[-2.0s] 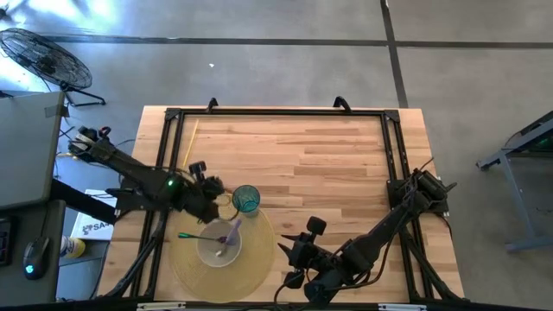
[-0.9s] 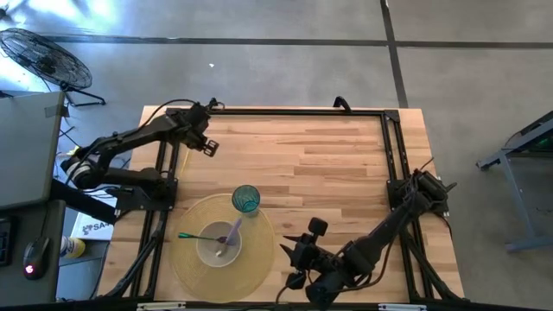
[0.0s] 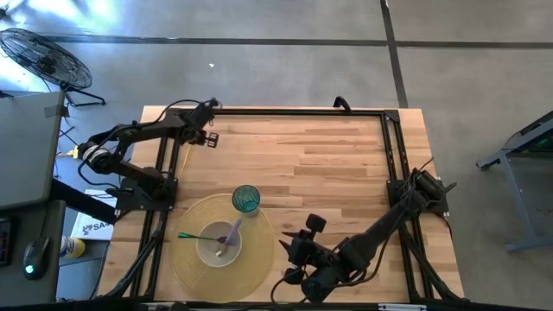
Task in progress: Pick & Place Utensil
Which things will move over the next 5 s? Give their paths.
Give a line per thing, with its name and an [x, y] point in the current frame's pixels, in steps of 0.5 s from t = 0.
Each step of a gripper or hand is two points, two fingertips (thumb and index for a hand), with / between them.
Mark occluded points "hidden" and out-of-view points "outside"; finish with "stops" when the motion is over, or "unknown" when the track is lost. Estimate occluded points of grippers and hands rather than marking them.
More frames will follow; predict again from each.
pale yellow straw: [190, 144] [190, 144] [190, 144] [190, 151] [190, 158] [194, 153] [196, 142] [196, 134] [212, 149] [229, 171] [248, 190]
robot's left gripper: [197, 136]/[199, 137] [185, 147]/[189, 146] [185, 149]/[188, 148] [188, 151]/[190, 151] [190, 156]/[190, 156] [204, 151]/[204, 151] [204, 143]/[204, 144] [198, 139]/[198, 139] [214, 153]/[214, 154] [232, 170]/[232, 170] [256, 191]/[256, 192]
robot's right gripper: [280, 240]/[282, 234] [281, 244]/[283, 238] [282, 246]/[285, 240] [282, 247]/[285, 240] [282, 246]/[284, 240] [282, 245]/[284, 238] [280, 240]/[283, 234] [277, 233]/[281, 227] [276, 230]/[279, 224] [275, 229]/[278, 223] [273, 233]/[276, 227]

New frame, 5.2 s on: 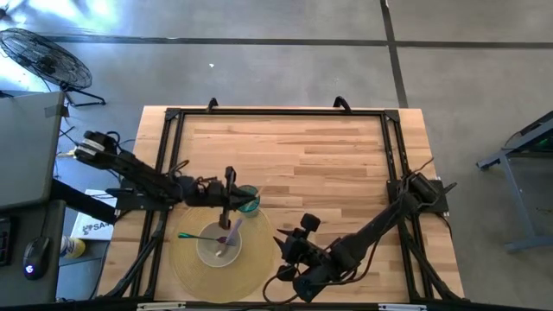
robot's left gripper: [257, 197]/[257, 197] [257, 193]/[257, 193] [256, 193]/[257, 198] [242, 188]/[241, 197] [224, 177]/[223, 187] [225, 180]/[224, 190] [221, 166]/[222, 176] [220, 153]/[221, 161] [211, 154]/[212, 162] [215, 156]/[216, 165] [219, 165]/[219, 170]
robot's right gripper: [274, 235]/[277, 229] [274, 236]/[277, 230] [274, 237]/[277, 230] [274, 231]/[277, 226] [266, 226]/[267, 226] [258, 249]/[258, 249] [295, 216]/[295, 216] [327, 179]/[327, 179] [337, 176]/[337, 176] [343, 176]/[343, 176] [343, 174]/[343, 173]

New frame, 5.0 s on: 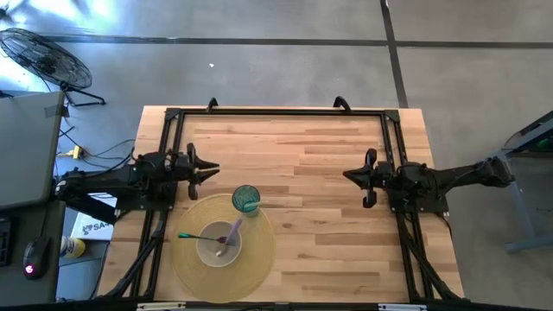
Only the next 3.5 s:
human hand: outside outside outside outside outside [1, 282]/[9, 275] [11, 266]/[20, 253] [16, 262]/[26, 248]

